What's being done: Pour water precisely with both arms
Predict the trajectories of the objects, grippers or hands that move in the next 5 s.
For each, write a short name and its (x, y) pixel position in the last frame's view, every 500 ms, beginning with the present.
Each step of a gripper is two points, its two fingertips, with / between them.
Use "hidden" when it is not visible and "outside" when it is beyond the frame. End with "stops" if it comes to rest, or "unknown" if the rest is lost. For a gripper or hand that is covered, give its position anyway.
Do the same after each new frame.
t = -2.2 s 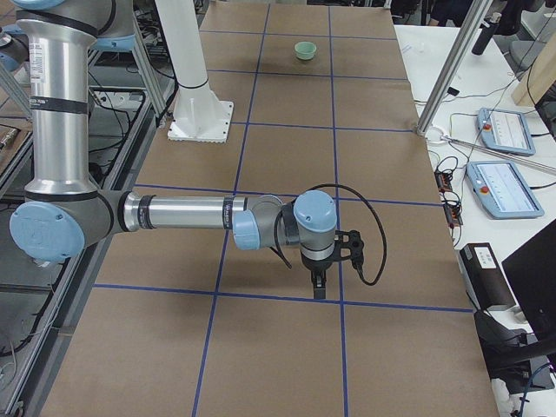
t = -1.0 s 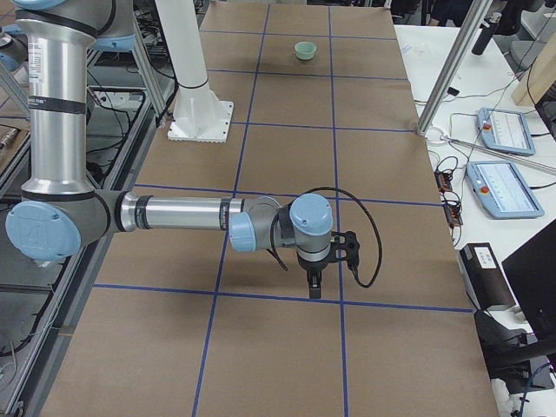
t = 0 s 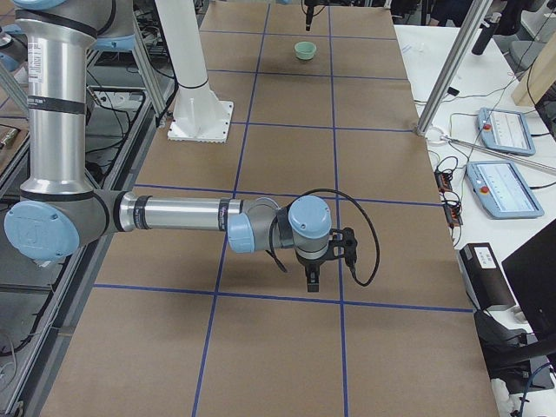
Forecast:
green bowl: (305, 50) (305, 50) (305, 50) (307, 52) (311, 56) (308, 76) (310, 98) (314, 116) (314, 118) stops
robot's left gripper: (309, 25)/(307, 32) (308, 41)/(306, 49) (306, 45)/(305, 52) (303, 52)/(303, 53) (310, 54)/(310, 54) (307, 76)/(307, 76) (310, 104)/(310, 104) (312, 114)/(313, 114) (312, 118)/(312, 118) stops

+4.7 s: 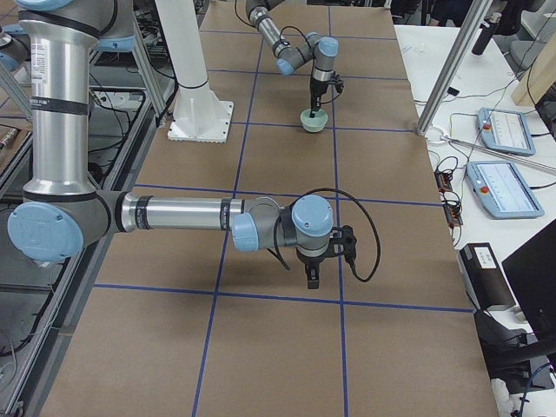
light blue cup: hidden hidden hidden (309, 233) (309, 233) (309, 233) (309, 233) (309, 233) (309, 233) (309, 233) (315, 208)
robot's left gripper: (312, 118)/(312, 119) (314, 114)/(316, 120) (316, 88)/(319, 96) (310, 61)/(311, 68) (311, 49)/(311, 57) (312, 45)/(312, 53) stops
robot's right gripper: (310, 251)/(312, 281) (310, 250)/(313, 280) (313, 240)/(318, 268) (306, 228)/(315, 253) (298, 217)/(311, 239) (296, 227)/(312, 246) (294, 230)/(309, 249) (299, 227)/(314, 246) (303, 226)/(318, 244) (305, 225)/(316, 239) (311, 215)/(322, 228)

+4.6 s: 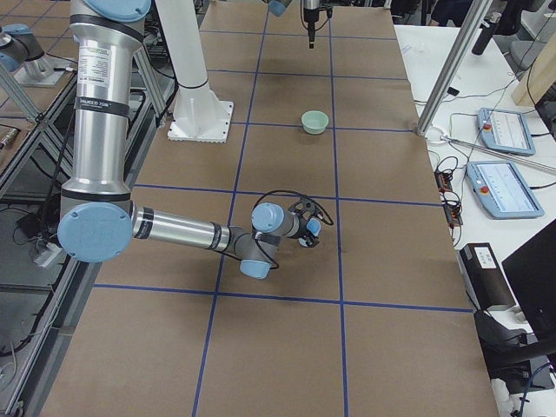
light blue cup: (309, 233) (315, 205) (321, 177) (327, 149) (319, 136) (311, 124) (315, 120) (316, 118) stops
robot's right gripper: (305, 225)/(316, 239) (313, 213)/(324, 225) (333, 181)/(344, 192) (326, 145)/(336, 153) (312, 127)/(322, 132) (310, 122)/(320, 123) (314, 122)/(325, 119) (310, 125)/(322, 120) (310, 123)/(322, 116) stops

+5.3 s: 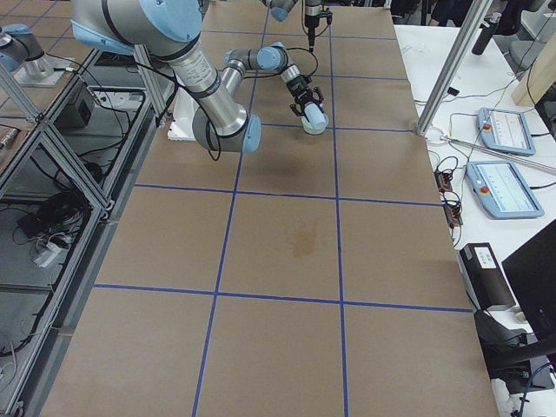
light blue cup: (314, 116) (316, 115) (313, 122) (310, 130) (309, 156) (309, 190) (306, 208) (303, 219) (300, 229) (298, 236) (297, 237)
robot's right gripper: (311, 123)/(323, 115) (311, 122)/(324, 113) (311, 119)/(323, 111) (307, 127)/(317, 125) (314, 148)/(322, 153) (308, 184)/(315, 195) (305, 204)/(309, 218) (300, 219)/(302, 235) (300, 227)/(301, 243) (300, 227)/(301, 247) (299, 226)/(301, 249)

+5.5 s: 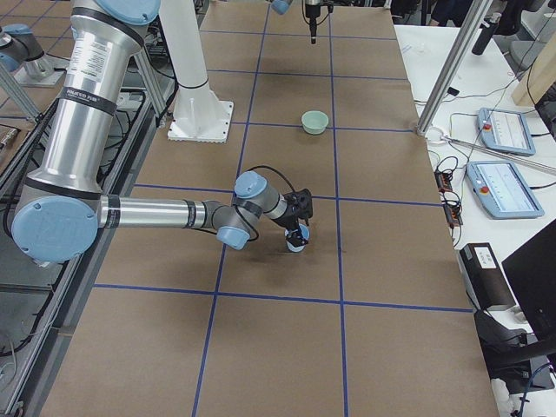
green bowl: (314, 122) (314, 122) (314, 122) (314, 122) (314, 122) (314, 122) (314, 122) (314, 122) (314, 116) (314, 93) (314, 70)
robot's left gripper: (313, 39)/(313, 45) (318, 25)/(319, 32) (321, 3)/(320, 11) (325, 17)/(325, 23) (318, 54)/(319, 62) (313, 86)/(316, 95) (310, 101)/(313, 112) (310, 107)/(312, 116) (311, 112)/(313, 117) (319, 106)/(319, 106) (319, 69)/(319, 69)
robot's right gripper: (305, 220)/(307, 243) (311, 220)/(314, 245) (316, 235)/(322, 262) (308, 248)/(313, 276) (306, 249)/(311, 279) (304, 244)/(310, 274) stops

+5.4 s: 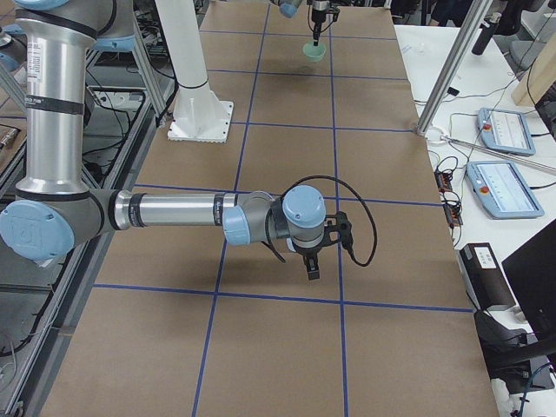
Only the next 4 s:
green bowl: (314, 52) (306, 44) stops
robot's left gripper: (315, 48)/(315, 48) (308, 40)/(308, 40) (306, 41)/(306, 41) (306, 41)/(306, 42) (309, 34)/(306, 41) (313, 13)/(311, 20) outside/(308, 5) outside outside/(298, 0)

